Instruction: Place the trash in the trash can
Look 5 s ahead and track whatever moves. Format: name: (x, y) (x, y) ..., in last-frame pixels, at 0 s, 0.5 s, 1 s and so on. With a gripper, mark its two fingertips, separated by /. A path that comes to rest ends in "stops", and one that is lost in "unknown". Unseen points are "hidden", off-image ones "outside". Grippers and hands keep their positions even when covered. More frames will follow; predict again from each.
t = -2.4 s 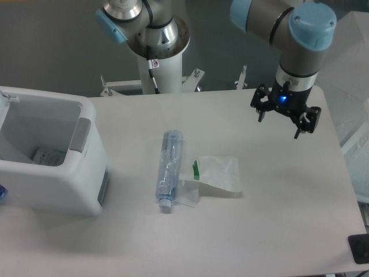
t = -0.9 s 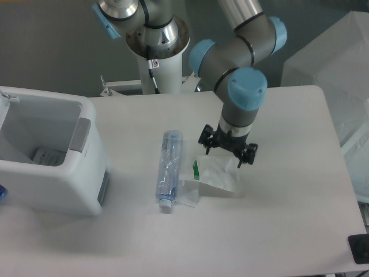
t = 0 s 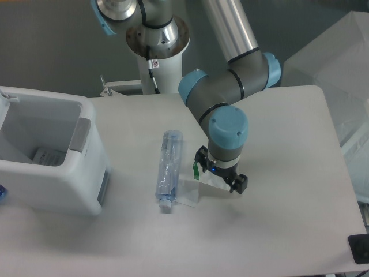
white plastic wrapper: (212, 179) (212, 179) (212, 179) (213, 176) (218, 170) (222, 164) (233, 160) (241, 158) (246, 156) (246, 152) (242, 147)
gripper: (234, 190)/(208, 172) (215, 191)/(195, 168) (209, 187)/(191, 163) (207, 187)/(195, 171) (201, 171)/(201, 171) (204, 166)/(204, 166) (217, 160)/(217, 160) (230, 164)/(230, 164) (229, 163)/(229, 163) (229, 158)/(229, 158) (226, 154)/(226, 154)

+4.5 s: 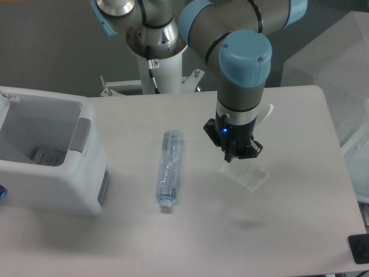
white plastic wrapper: (246, 152) (242, 147) (182, 137) (105, 120) (42, 119) (35, 140) (52, 154) (56, 156) stops
gripper: (229, 158)/(229, 158) (226, 154)/(226, 154) (172, 137)/(172, 137) (78, 110)/(78, 110) (5, 102)/(5, 102) outside outside (130, 154)/(88, 132) (186, 159)/(146, 148) (189, 166)/(154, 158) (181, 183)/(149, 177)

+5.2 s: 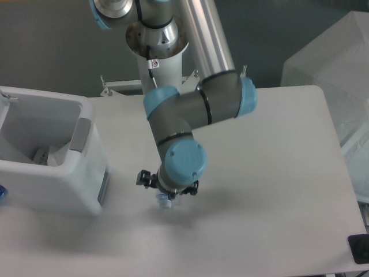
clear plastic bottle: (170, 168) hidden hidden hidden (167, 171) (172, 178) (160, 170) (106, 136) (70, 122) (63, 135) (57, 146)
gripper: (179, 192)/(147, 186) (177, 199)/(146, 193) (175, 205)/(150, 201) (167, 204)/(158, 203) (165, 199)/(159, 198) (171, 197)/(166, 197) (173, 189)/(167, 188) (104, 142)/(98, 139) (7, 94)/(1, 90) outside (1, 108)/outside

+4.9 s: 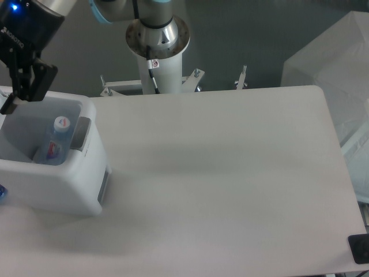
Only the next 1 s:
gripper: (0, 108)/outside (81, 137)/(37, 111) (223, 140)/(181, 130)

